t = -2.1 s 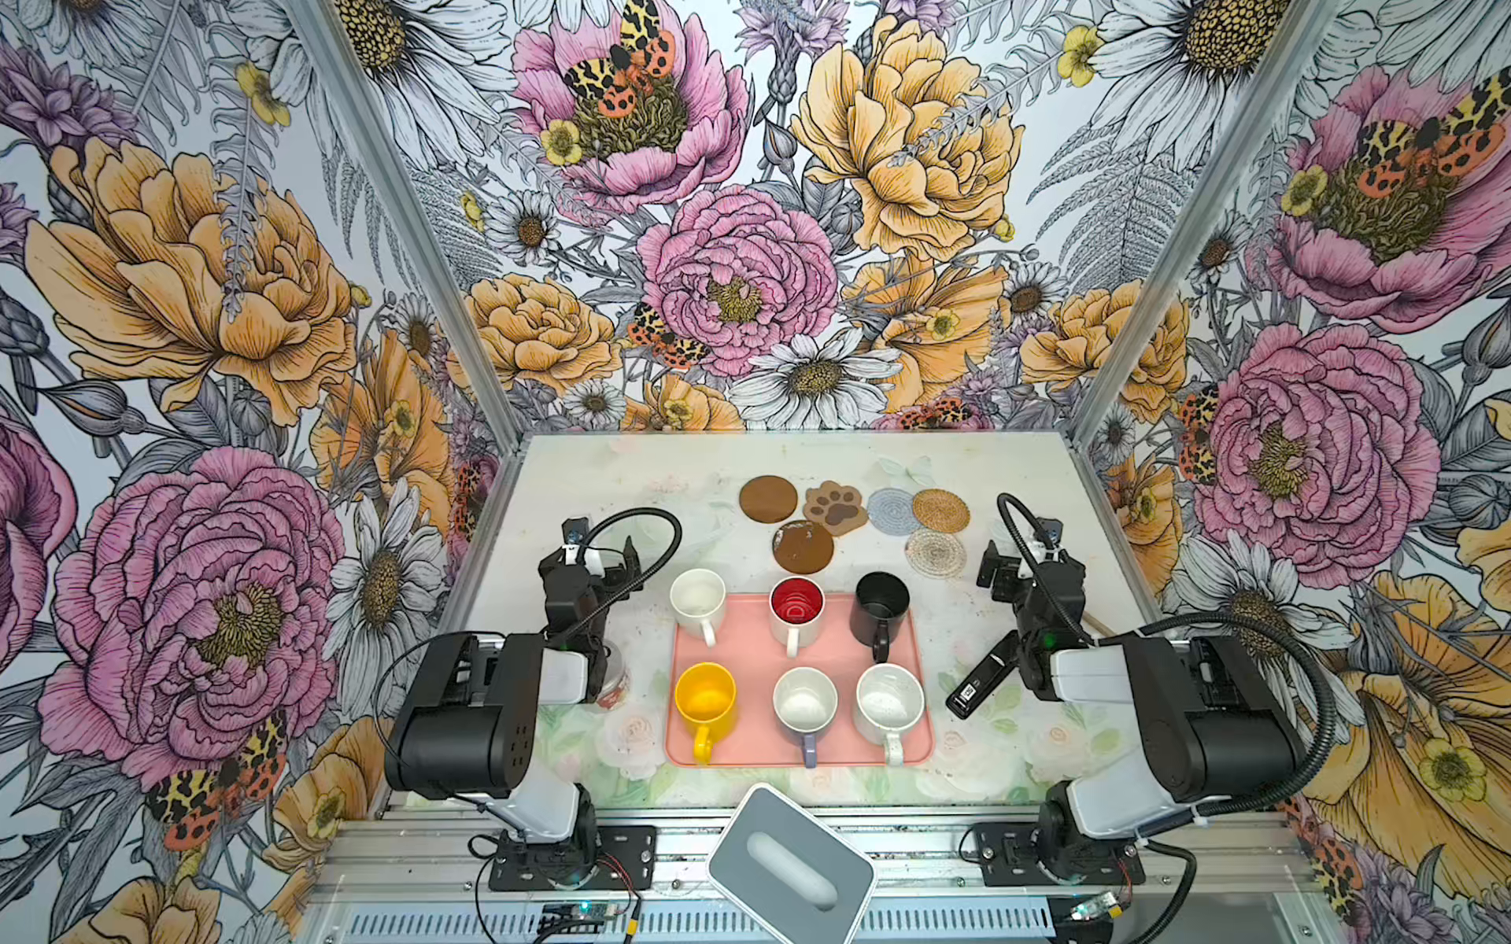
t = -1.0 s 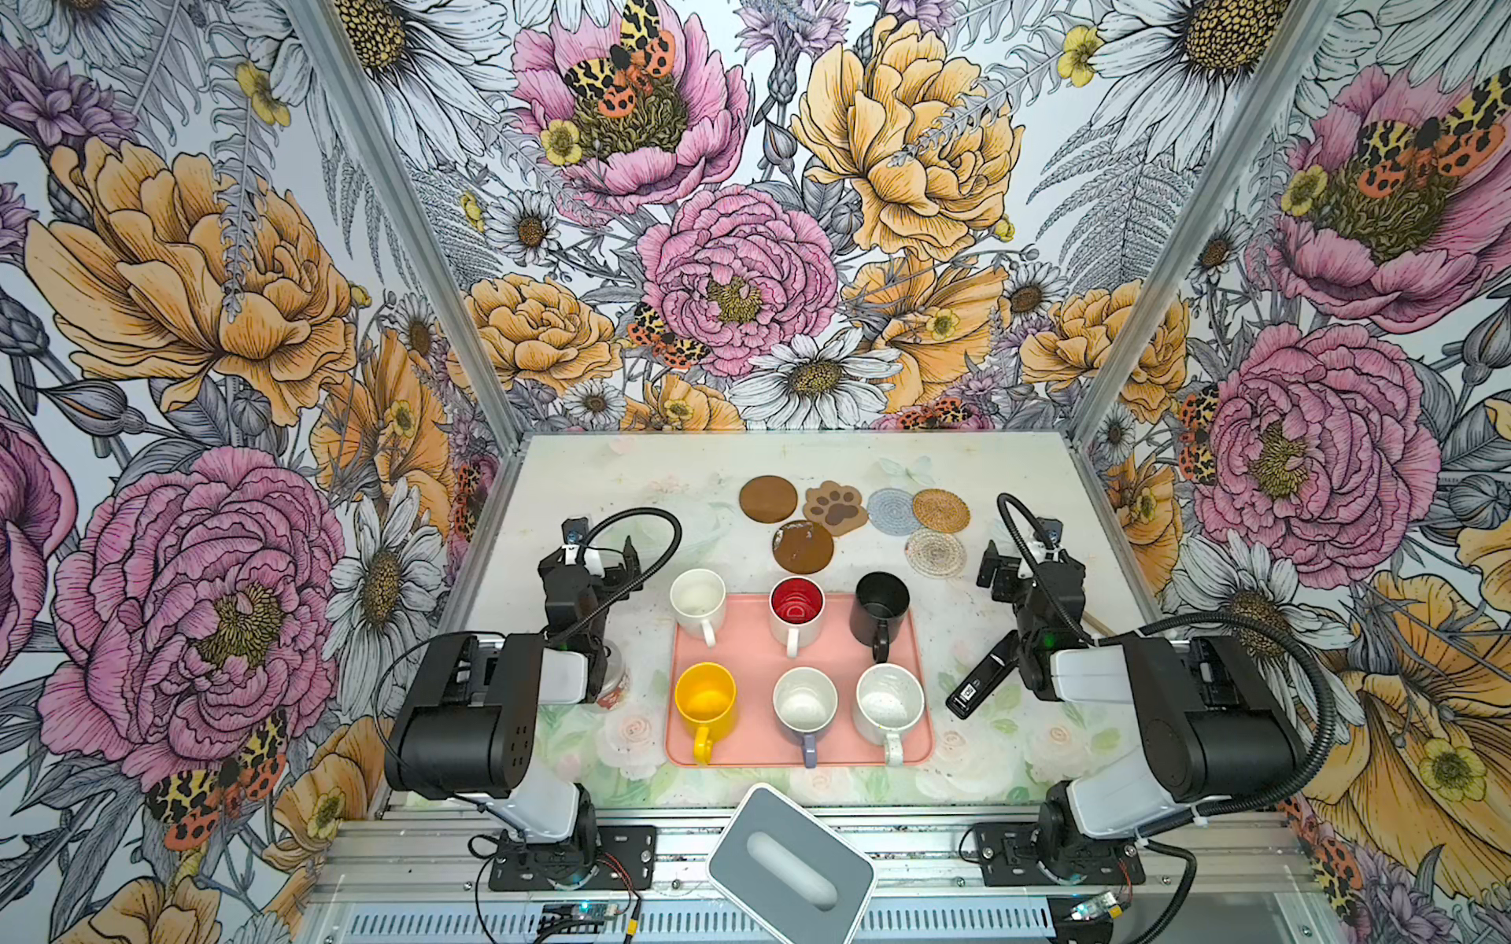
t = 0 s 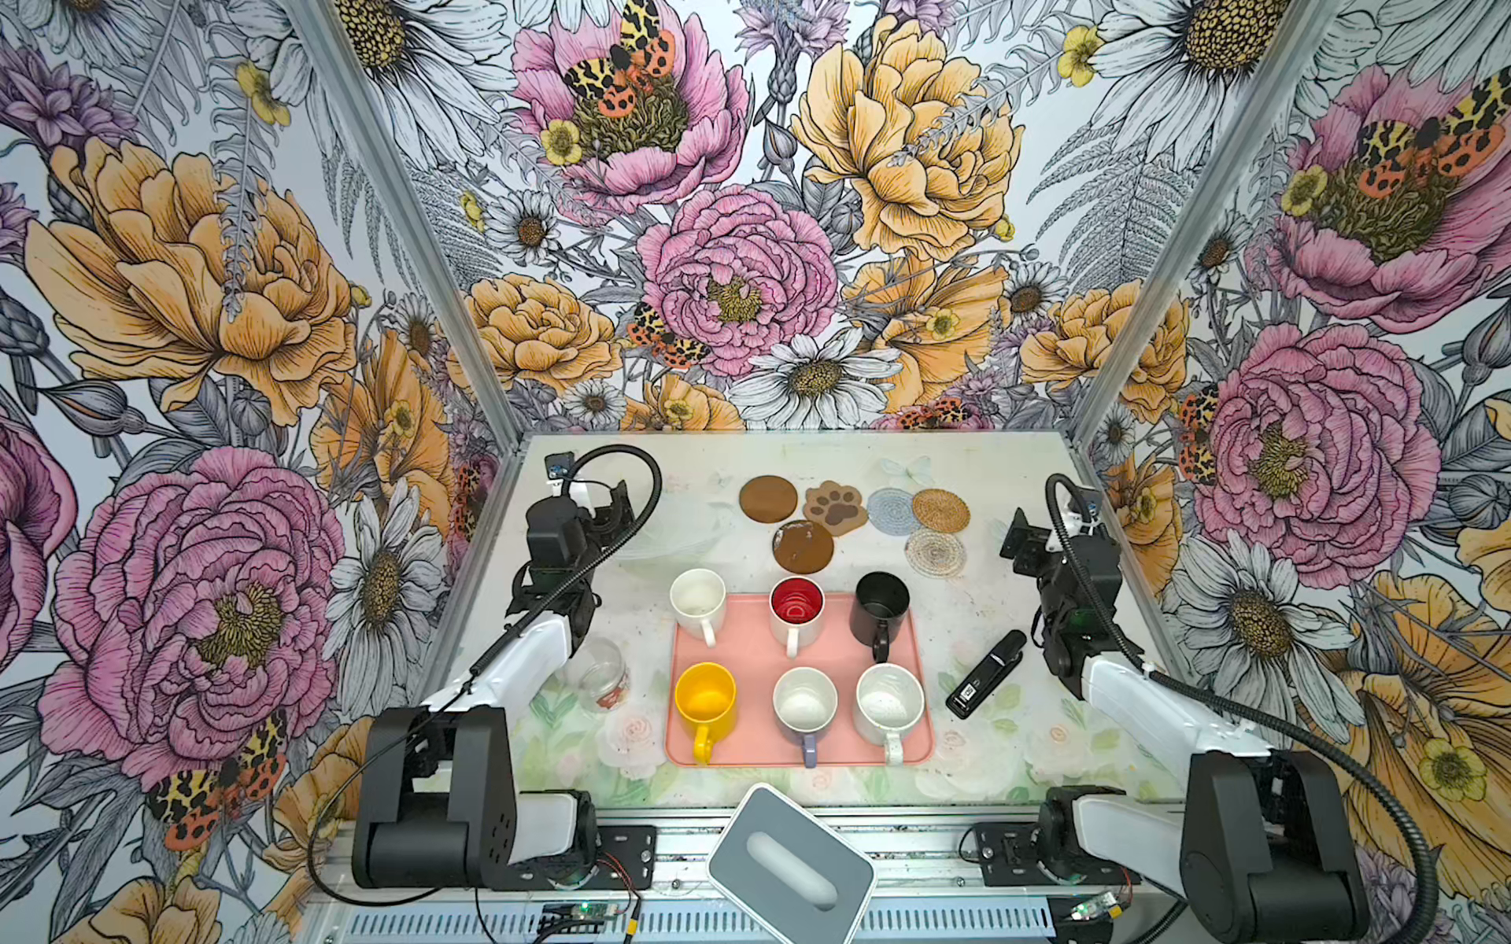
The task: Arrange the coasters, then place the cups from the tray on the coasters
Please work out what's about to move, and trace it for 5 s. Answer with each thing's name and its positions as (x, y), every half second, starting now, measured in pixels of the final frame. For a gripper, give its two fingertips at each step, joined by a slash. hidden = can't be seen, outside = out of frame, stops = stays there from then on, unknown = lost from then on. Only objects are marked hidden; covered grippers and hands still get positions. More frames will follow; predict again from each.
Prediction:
white woven coaster: (935, 552) (935, 552) (935, 552) (935, 552) (942, 552) (964, 552) (992, 552) (1012, 543) stops
tan wicker coaster: (940, 512) (940, 512) (940, 512) (940, 512) (941, 512) (950, 510) (965, 510) stops
left gripper: (595, 486)/(626, 484) (679, 469)/(700, 473) (717, 475)/(735, 482) (720, 484)/(737, 491) stops
right gripper: (1015, 512)/(1041, 517) (967, 506)/(980, 496) (934, 531)/(940, 510) (931, 555)/(933, 531) (938, 557)/(940, 533) (963, 556)/(966, 533) (985, 552)/(990, 531) (1002, 539)/(1007, 518) (991, 523)/(996, 503) (977, 507)/(984, 489) (962, 494)/(969, 477)

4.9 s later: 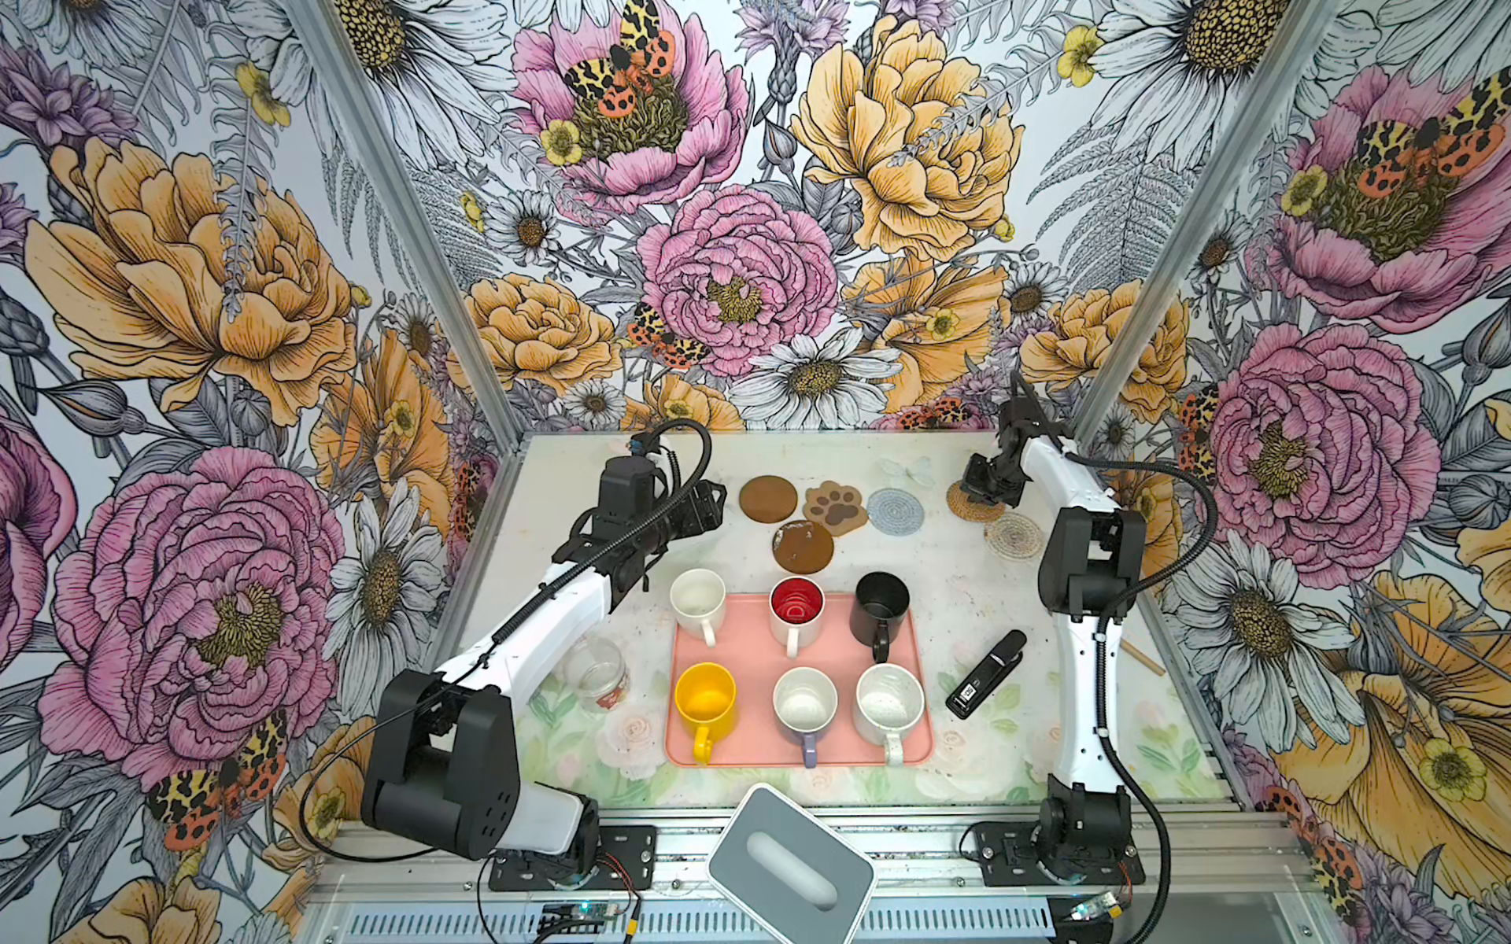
tan wicker coaster: (975, 500) (954, 504) (956, 516) (956, 522) stops
left gripper: (708, 484)/(725, 491) (710, 481)/(726, 488) (707, 480)/(724, 487) (705, 479)/(722, 486) (704, 479)/(721, 486) (704, 479)/(720, 486) (704, 479)/(720, 486) (706, 484)/(722, 491) (706, 484)/(722, 491) (716, 478)/(732, 485) (755, 467)/(770, 472)
right gripper: (966, 493)/(973, 477) (944, 499)/(951, 480) (944, 510)/(950, 491) (960, 517)/(965, 499) (987, 522)/(992, 503) (1006, 526)/(1010, 507) (1013, 522)/(1018, 503) (1013, 517)/(1018, 498) (999, 512)/(1005, 493) (990, 488)/(997, 470) (966, 444)/(973, 425)

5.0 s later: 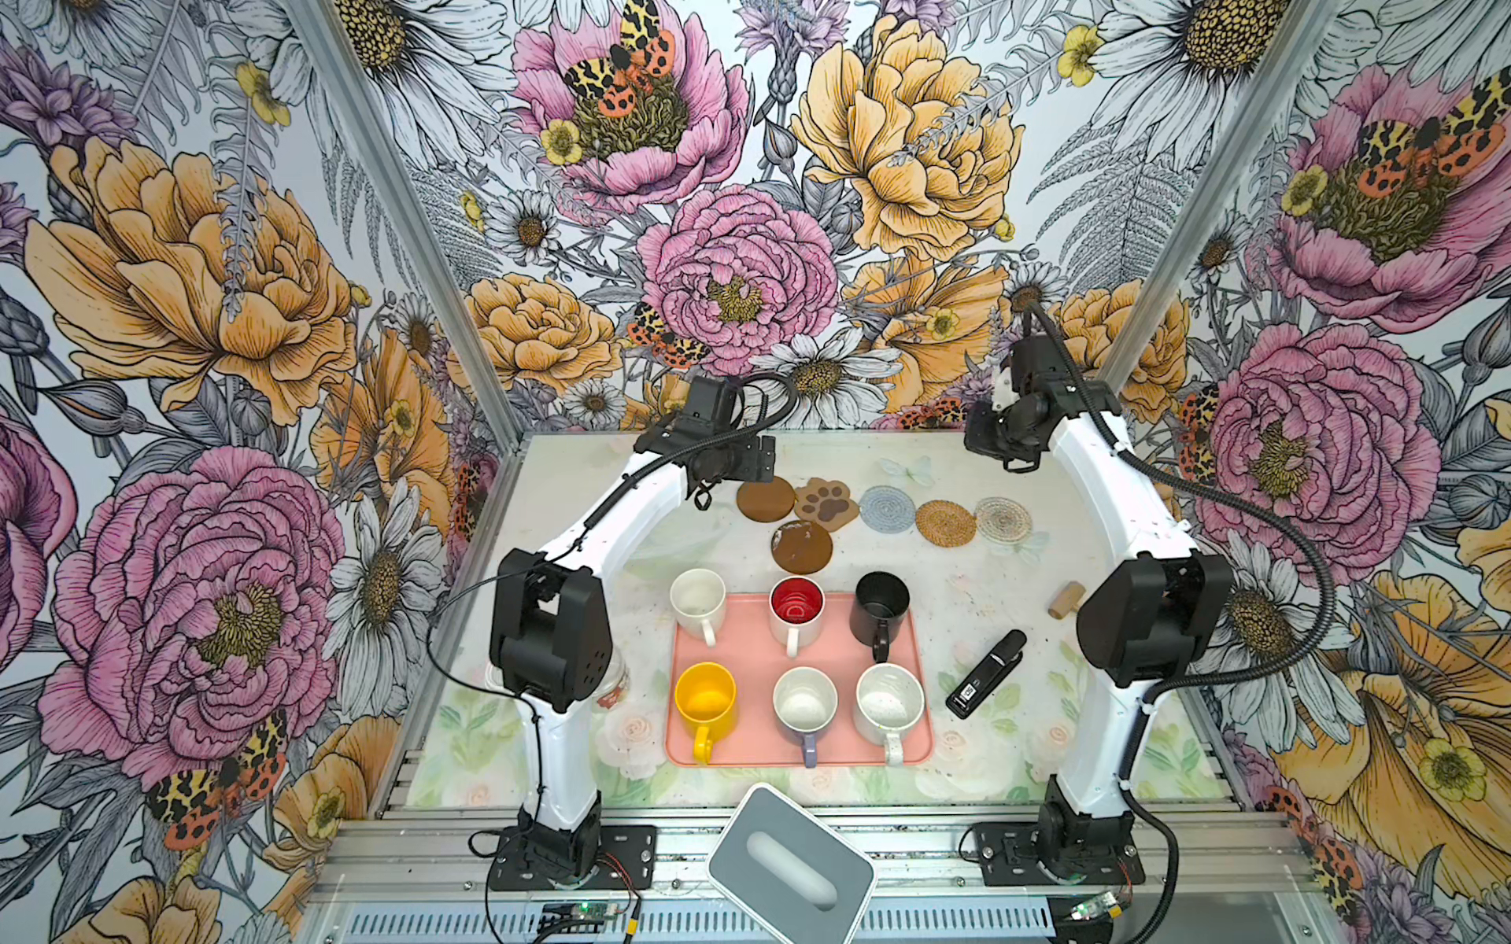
brown round coaster: (765, 498) (765, 498) (765, 498) (765, 498) (765, 498) (753, 498) (727, 503) (696, 514) (668, 522) stops
left gripper: (755, 467)/(770, 472) (783, 487)/(795, 492) (787, 498)/(798, 503) (791, 507)/(803, 512) (791, 507)/(803, 512) (777, 503)/(789, 507) (751, 505)/(763, 510) (722, 511)/(734, 516) (696, 517)/(708, 522) (694, 519)/(706, 524) (746, 498)/(758, 503)
right gripper: (966, 444)/(973, 425) (944, 499)/(951, 488) (945, 515)/(951, 504) stops

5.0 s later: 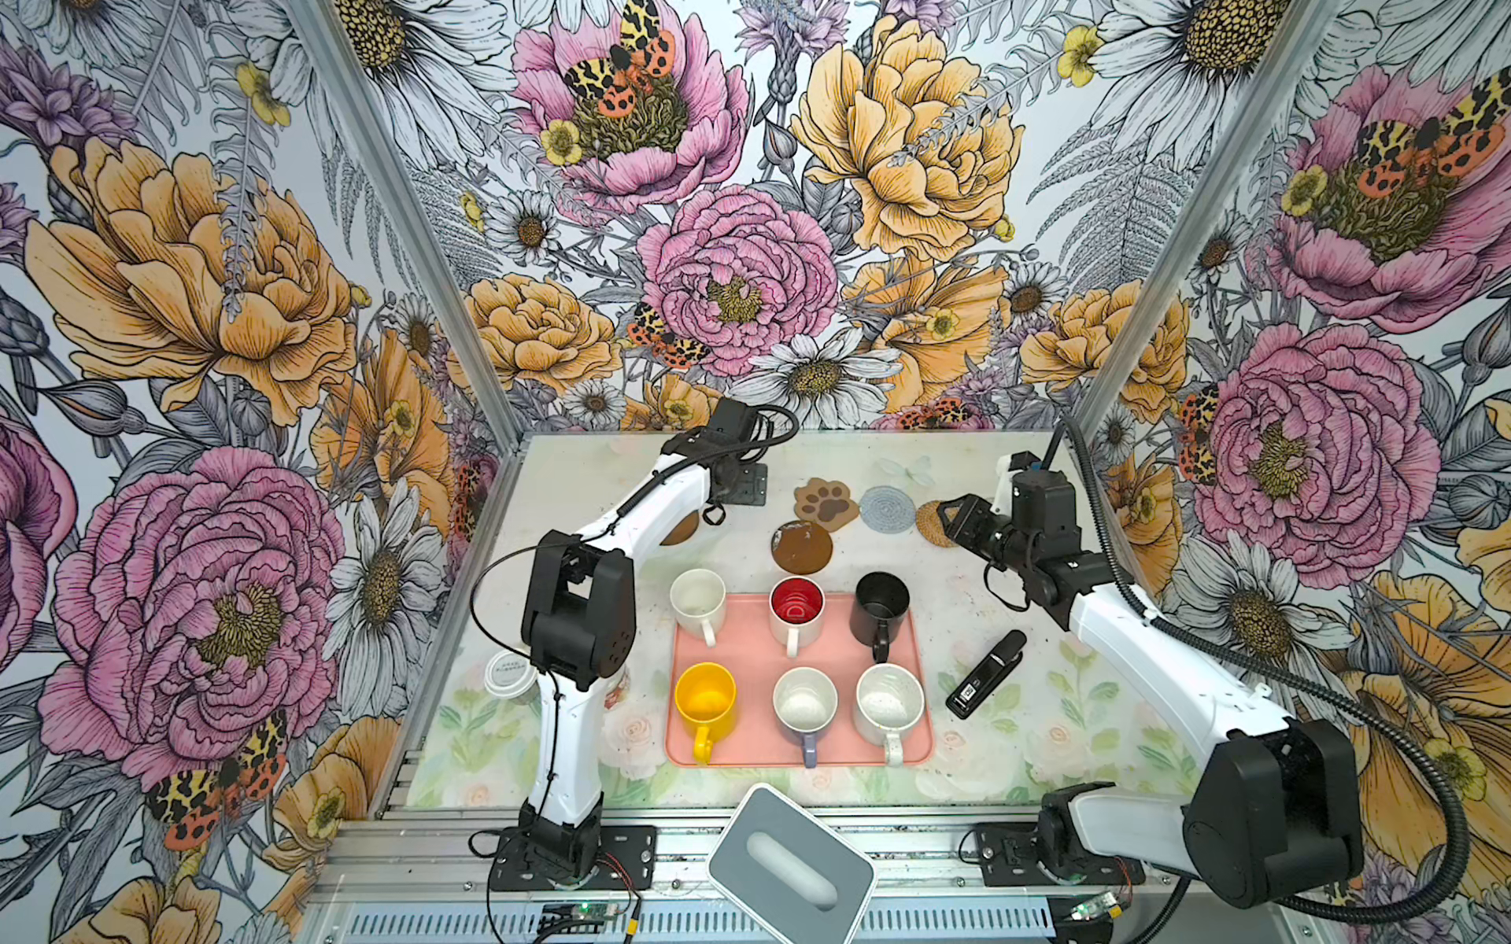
glossy brown round coaster: (803, 548) (803, 548) (803, 548) (803, 548) (793, 545) (763, 533) (739, 526) (726, 518) stops
left gripper: (746, 498)/(758, 503) (815, 538)/(826, 545) (831, 564)/(843, 571) (831, 566)/(843, 573) (817, 557)/(829, 564) (789, 543)/(800, 548) (767, 533)/(779, 538) (755, 525)/(766, 530) (764, 517)/(776, 522) (802, 506)/(814, 510) (835, 506)/(847, 511)

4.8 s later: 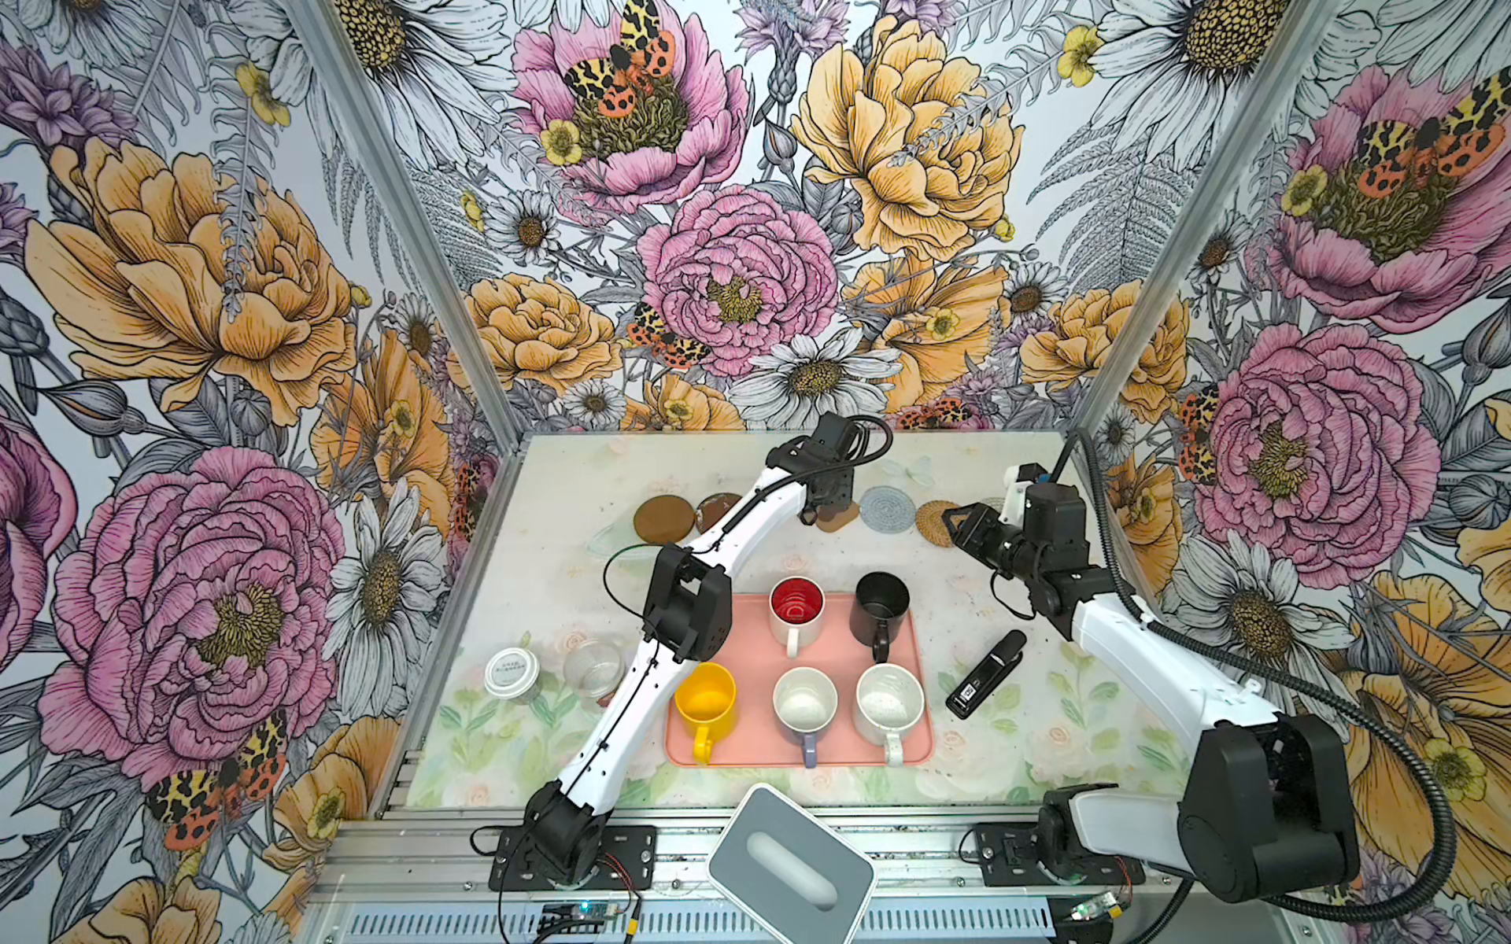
right gripper: (942, 519)/(947, 510) (942, 519)/(947, 510) (942, 519)/(947, 510) (942, 519)/(947, 509) (942, 517)/(947, 507) (941, 517)/(945, 507) (940, 517)/(944, 507) (940, 517)/(944, 507) (936, 516)/(941, 506) (920, 510)/(925, 500) (897, 503)/(902, 494)

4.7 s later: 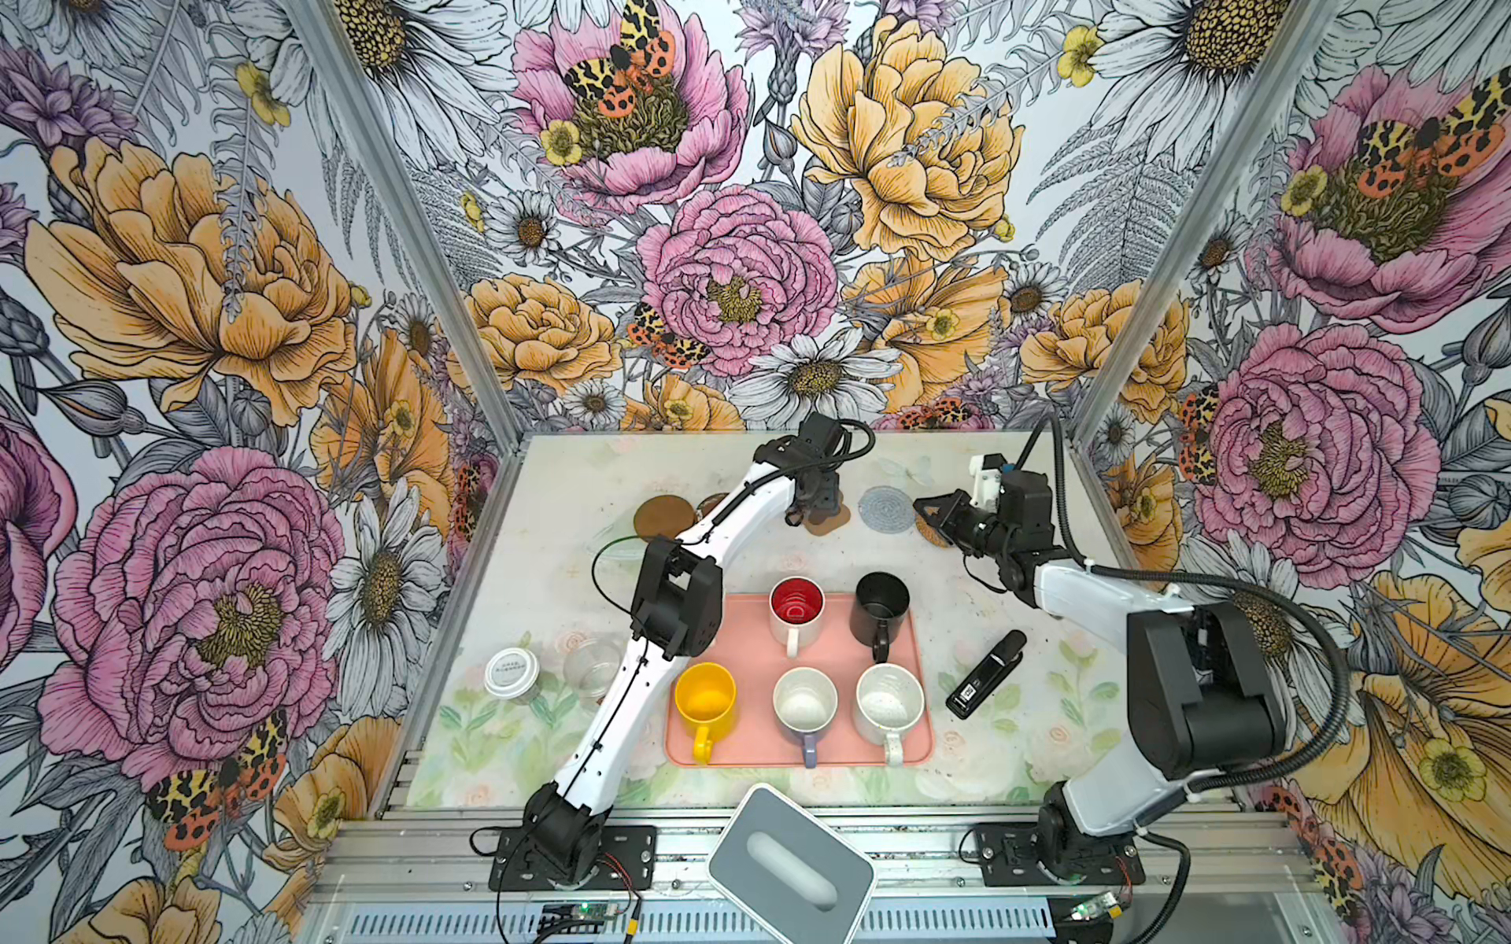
paw-shaped coaster: (819, 507) (818, 507) (817, 507) (817, 507) (815, 507) (800, 514) (792, 516) stops
left gripper: (822, 510)/(833, 514) (805, 506)/(817, 510) (789, 503)/(801, 505) (779, 503)/(791, 505) (779, 505)/(791, 507) (779, 510)/(791, 512) (779, 510)/(791, 512) (779, 505)/(791, 507) (779, 489)/(791, 491) (770, 474)/(784, 477) (767, 500)/(781, 503)
right gripper: (914, 507)/(918, 498) (886, 500)/(891, 492) (859, 493)/(864, 485) (843, 493)/(848, 486) (841, 503)/(845, 496) (826, 507)/(831, 500) (818, 513)/(823, 506) (815, 514)/(820, 507) (815, 514)/(819, 507) (829, 522)/(833, 514) (895, 503)/(902, 493)

